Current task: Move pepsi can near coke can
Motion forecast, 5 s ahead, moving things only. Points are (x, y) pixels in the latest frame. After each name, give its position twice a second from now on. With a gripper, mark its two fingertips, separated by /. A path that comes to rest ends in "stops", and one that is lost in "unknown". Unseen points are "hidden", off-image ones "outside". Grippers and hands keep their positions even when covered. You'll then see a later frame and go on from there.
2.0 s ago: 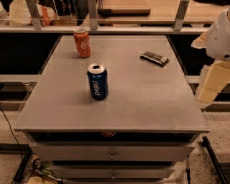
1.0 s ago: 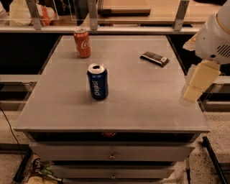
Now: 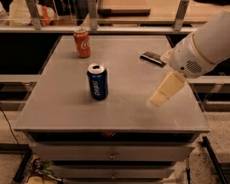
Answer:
blue pepsi can: (98, 82) (98, 82) (98, 82) (98, 82) (98, 82) (98, 82) (98, 82) (98, 82) (97, 82) (97, 83) (102, 75)
robot gripper: (150, 105)/(161, 58) (147, 106)/(158, 59) (135, 107)/(148, 63) (124, 106)/(137, 64) (114, 106)/(128, 65) (105, 106)/(121, 64) (94, 103)/(112, 62) (90, 100)/(104, 65) (89, 95)/(99, 70) (90, 91)/(96, 74) (95, 83)/(102, 65)

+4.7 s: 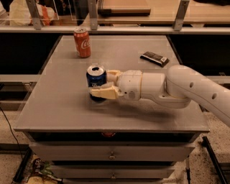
blue pepsi can: (97, 83) (104, 70) (104, 63) (101, 58) (97, 53) (96, 50) (94, 46) (94, 44) (94, 45) stops
robot gripper: (90, 91)/(97, 74) (98, 79)/(104, 61) (98, 71)/(104, 53) (95, 65)/(101, 49) (91, 60)/(97, 44) (89, 56)/(95, 42) (88, 51)/(93, 40) (87, 48)/(93, 38) (87, 49)/(93, 39) (87, 49)/(93, 39) (86, 50)/(92, 40)

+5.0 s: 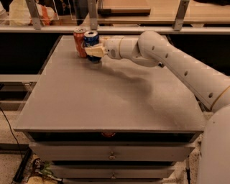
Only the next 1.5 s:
robot gripper: (86, 50)/(92, 40) (83, 54)/(94, 37) (84, 58)/(101, 36) (86, 61)/(106, 35)

